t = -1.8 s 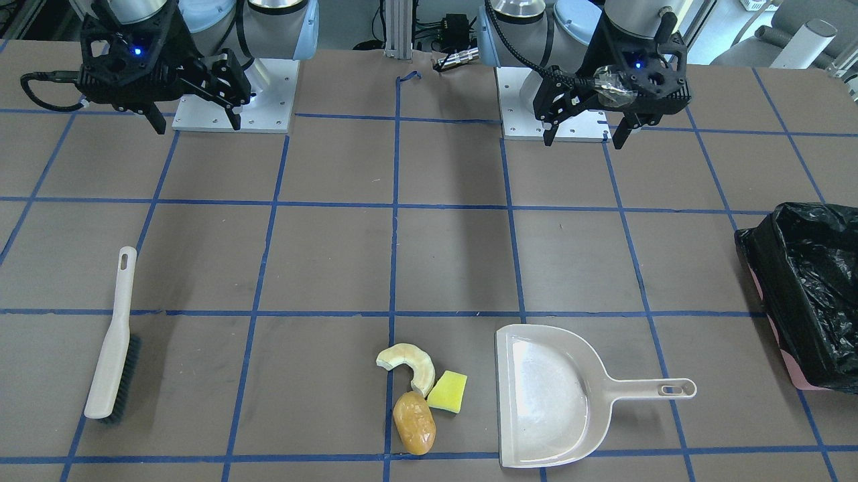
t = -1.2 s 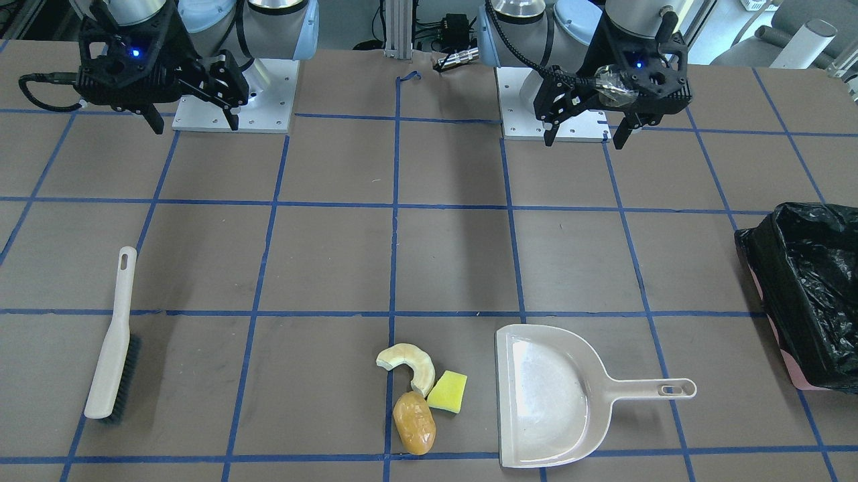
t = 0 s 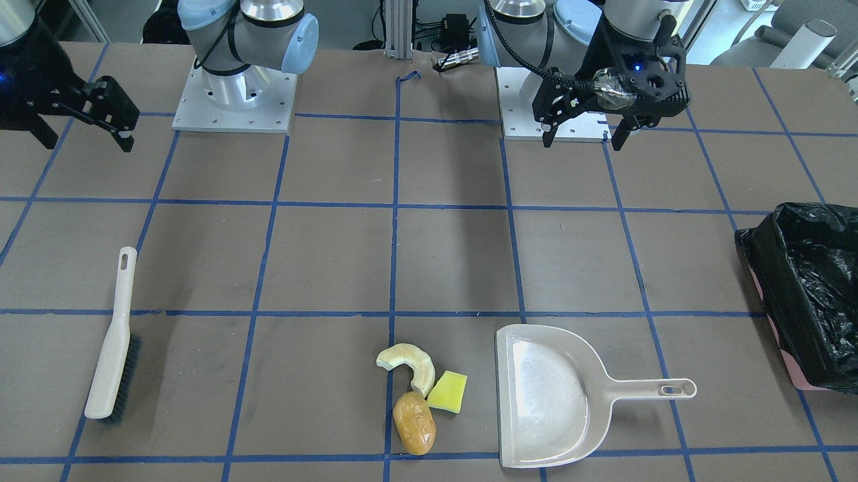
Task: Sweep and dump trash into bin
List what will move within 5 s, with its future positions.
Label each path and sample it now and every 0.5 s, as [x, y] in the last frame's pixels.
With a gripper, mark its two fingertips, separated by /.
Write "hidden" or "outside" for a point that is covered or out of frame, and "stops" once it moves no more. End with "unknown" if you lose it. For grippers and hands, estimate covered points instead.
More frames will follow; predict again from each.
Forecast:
robot's right gripper: [126, 153]/[55, 150] [110, 202]/[42, 203] [115, 237]/[51, 238] [134, 260]/[75, 262] [143, 272]/[89, 275] [151, 273]/[100, 276] [153, 274]/[105, 277] [148, 276]/[107, 278] [145, 276]/[114, 278] [140, 277]/[125, 278] [136, 278]/[121, 279]

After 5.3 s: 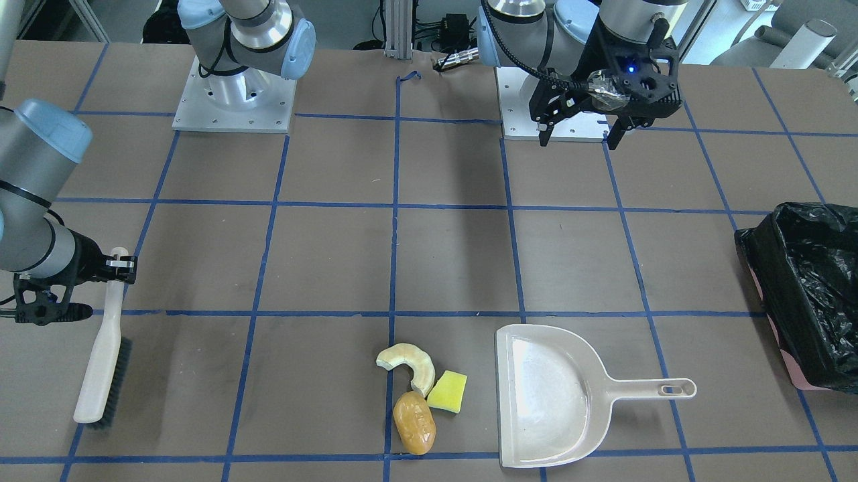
white hand brush: [105, 347] [148, 355] [192, 363] [235, 370] [261, 377] [286, 383] [291, 382] [296, 381] [306, 380] [318, 379] [325, 379]
robot's left gripper: [606, 146]/[544, 141] [606, 146]/[544, 141] [606, 146]/[544, 141] [606, 146]/[544, 141] [605, 147]/[543, 142] [603, 149]/[542, 144] [603, 149]/[542, 144] [603, 148]/[542, 143] [600, 151]/[539, 145] [591, 152]/[531, 145] [591, 155]/[531, 147]
robot's right gripper: [133, 279]/[118, 279] [150, 274]/[134, 274] [218, 283]/[201, 283] [261, 293]/[245, 292] [288, 299]/[272, 296] [318, 305]/[302, 302] [324, 304]/[309, 301] [328, 302]/[313, 300] [339, 302]/[324, 299] [348, 302]/[333, 300] [349, 303]/[334, 301]

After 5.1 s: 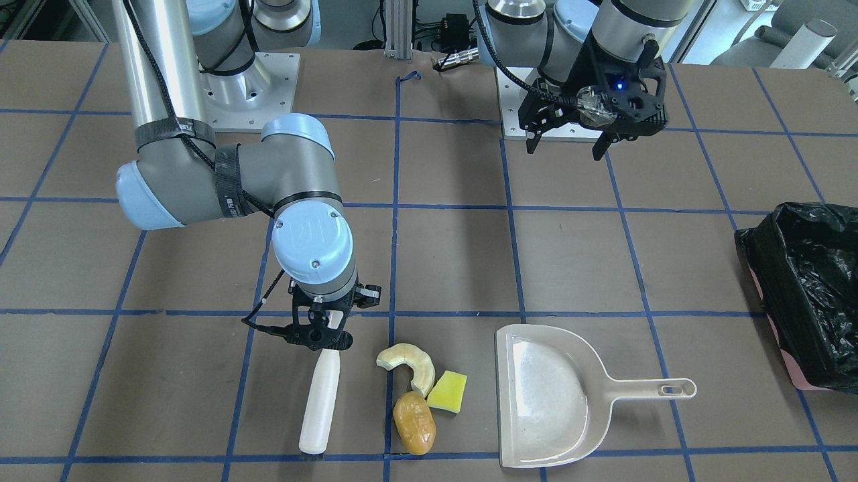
white hand brush: [326, 379] [328, 378] [331, 377] [332, 376] [332, 376] [334, 376] [338, 373] [342, 371] [347, 368] [356, 364] [363, 359]
robot's left gripper: [590, 156]/[531, 149] [601, 180]/[539, 173] [644, 258]/[579, 244] [703, 330]/[638, 299] [745, 399]/[688, 349] [733, 450]/[701, 393] [694, 443]/[676, 388] [685, 431]/[670, 378] [678, 424]/[664, 373] [674, 422]/[661, 375] [667, 417]/[655, 373]
robot's right gripper: [349, 303]/[334, 301] [352, 302]/[337, 299] [358, 300]/[343, 298] [358, 300]/[343, 298] [358, 301]/[344, 298] [359, 300]/[344, 298] [369, 298]/[354, 296] [370, 297]/[356, 294] [371, 294]/[357, 292] [374, 292]/[360, 290] [386, 285]/[372, 283]

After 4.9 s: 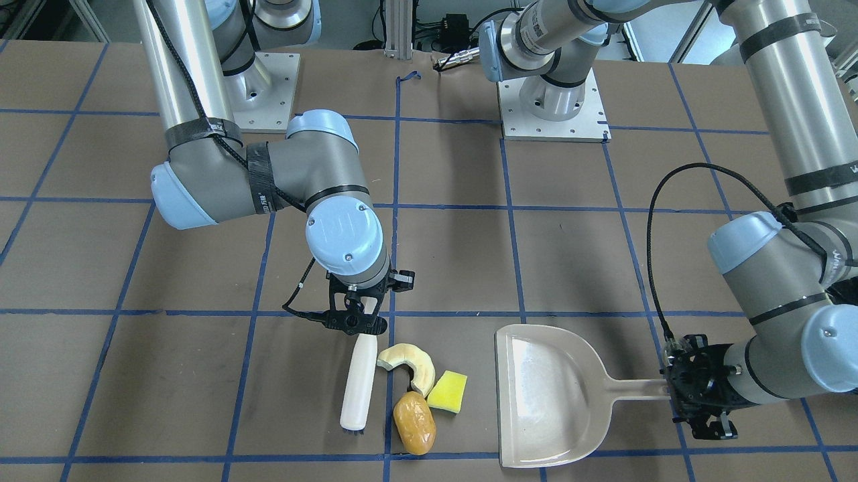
white hand brush: [363, 360] [363, 358] [363, 355] [364, 352] [367, 348] [381, 350] [401, 359] [440, 361] [480, 361] [520, 361] [514, 354]
pale curved fruit slice: [410, 363] [410, 363] [410, 363] [410, 363] [410, 363] [423, 368] [444, 377] [477, 381] [510, 384] [543, 388] [546, 388]
yellow sponge piece: [448, 391] [448, 391] [448, 391] [448, 391] [448, 391] [459, 393] [479, 397] [509, 406] [541, 416] [572, 426] [574, 429]
golden-brown bread roll: [414, 423] [414, 423] [414, 423] [414, 423] [414, 423] [418, 424] [426, 424] [458, 433] [494, 442] [530, 451] [532, 451]
robot's left gripper: [670, 420]/[658, 375] [663, 413]/[654, 377] [658, 409]/[652, 387] stops
robot's right gripper: [384, 286]/[370, 284] [386, 283]/[372, 281] [386, 281]/[372, 279] [383, 281]/[369, 279] [385, 277]/[371, 275] [399, 276]/[386, 273] [420, 289]/[406, 287] [457, 302]/[443, 300] [495, 305]/[482, 303] [528, 298]/[513, 297] [545, 289]/[531, 288]

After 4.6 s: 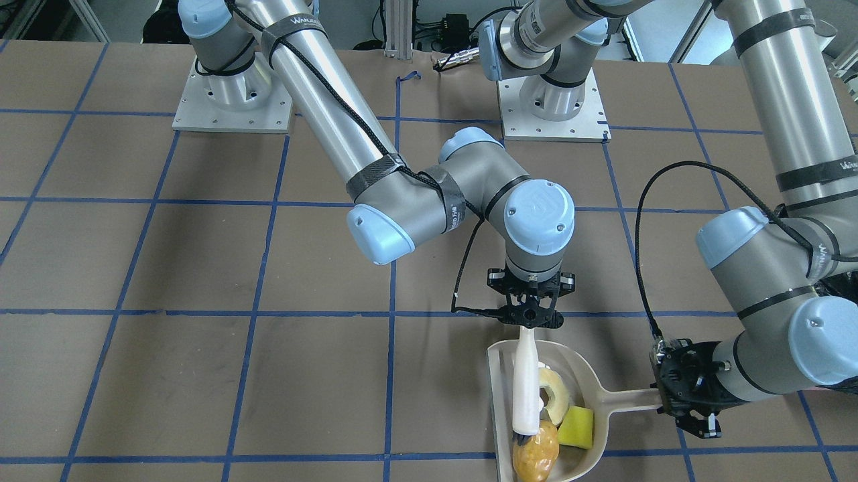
white hand brush: [526, 361] [512, 352] [497, 343] [460, 336] [343, 338] [258, 346] [180, 355] [107, 362] [99, 351] stops
white dustpan: [568, 407] [568, 407] [567, 408] [573, 408] [597, 405] [667, 364] [747, 317] [822, 271] [844, 237] hidden hidden
pale curved fruit slice: [548, 388] [545, 388] [543, 388] [547, 388] [576, 386] [649, 345] [730, 298] [808, 251] [839, 218] [840, 242] [839, 268]
yellow sponge piece: [576, 427] [574, 429] [572, 431] [577, 432] [610, 429] [688, 383] [774, 330] [854, 280] hidden hidden hidden
golden-brown bread roll: [535, 453] [532, 451] [528, 450] [533, 449] [567, 449] [651, 407] [745, 358] [834, 309] [855, 271] [837, 272] [818, 275]
robot's left gripper: [654, 410]/[648, 389] [652, 410]/[647, 389] [652, 410]/[646, 389] [652, 410]/[646, 390] [684, 403]/[676, 382] [744, 368]/[734, 347] [844, 308]/[831, 288] outside outside outside outside
robot's right gripper: [532, 297]/[518, 295] [544, 288]/[529, 287] [533, 273]/[518, 271] [489, 265]/[474, 262] [384, 260]/[368, 258] [254, 261]/[237, 259] [163, 269]/[147, 267] [144, 293]/[128, 292] [127, 279]/[112, 278] stops

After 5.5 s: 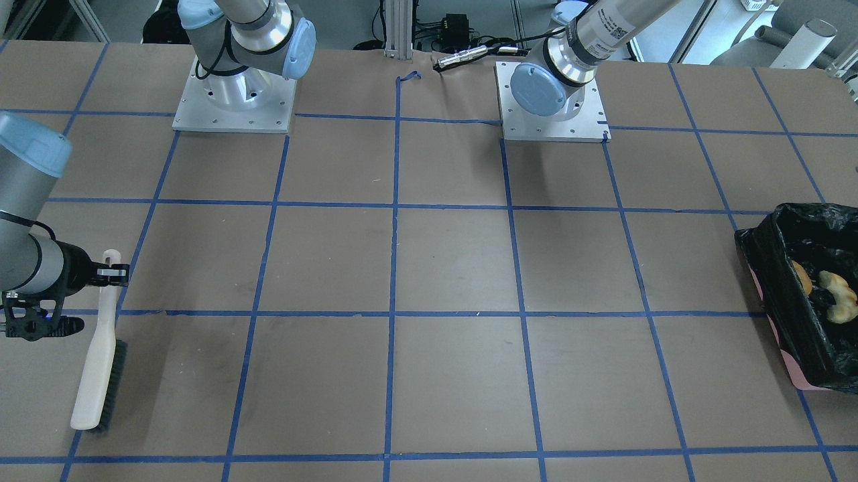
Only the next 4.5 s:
white dustpan: hidden hidden hidden hidden [847, 225] [819, 248] [782, 272] [701, 296] [637, 320] [609, 333]
robot's left gripper: outside outside outside outside outside outside outside [822, 271]/[809, 249] [743, 295]/[733, 272] [709, 314]/[700, 292]
robot's right gripper: [127, 281]/[111, 281] [128, 281]/[112, 282] [127, 286]/[112, 286] [137, 289]/[83, 289] [110, 262]/[49, 259] [136, 213]/[66, 207] [212, 210]/[144, 206] [217, 202]/[148, 196] [215, 190]/[146, 183] [215, 186]/[146, 180]

